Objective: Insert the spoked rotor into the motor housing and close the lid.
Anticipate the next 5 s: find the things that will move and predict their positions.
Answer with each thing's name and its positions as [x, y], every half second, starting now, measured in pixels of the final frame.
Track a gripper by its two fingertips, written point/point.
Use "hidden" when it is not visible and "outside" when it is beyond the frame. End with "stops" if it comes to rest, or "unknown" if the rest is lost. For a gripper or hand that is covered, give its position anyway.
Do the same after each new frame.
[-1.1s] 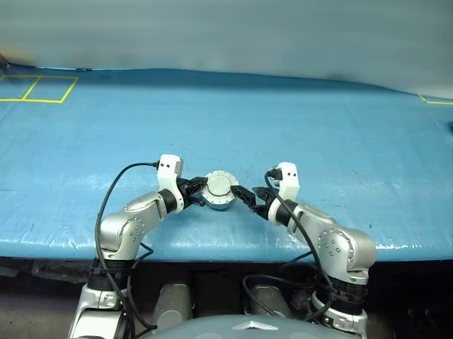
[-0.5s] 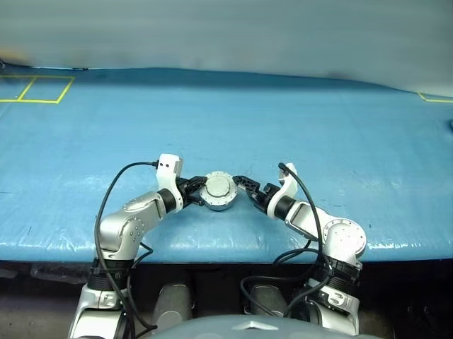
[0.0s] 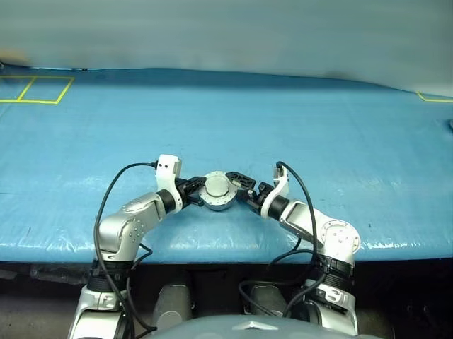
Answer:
round gray motor housing: [218, 191] [213, 196] [202, 206] [212, 182] [205, 157] [188, 162] [184, 169] [178, 158] [172, 143] [176, 140] [171, 145]
left gripper: [206, 178]/[202, 201] [202, 179]/[200, 202] [202, 179]/[198, 201] [184, 160]/[183, 171] [177, 154]/[177, 174] [184, 154]/[189, 176] [183, 153]/[185, 173] [179, 143]/[181, 162] [175, 130]/[176, 147] [181, 127]/[180, 144] [171, 141]/[176, 156]
right gripper: [226, 174]/[229, 192] [224, 189]/[226, 197] [214, 198]/[216, 207] [225, 175]/[225, 184] [218, 151]/[219, 162] [202, 154]/[203, 165] [201, 165]/[206, 174] [213, 174]/[234, 174] [220, 199]/[244, 184] stops

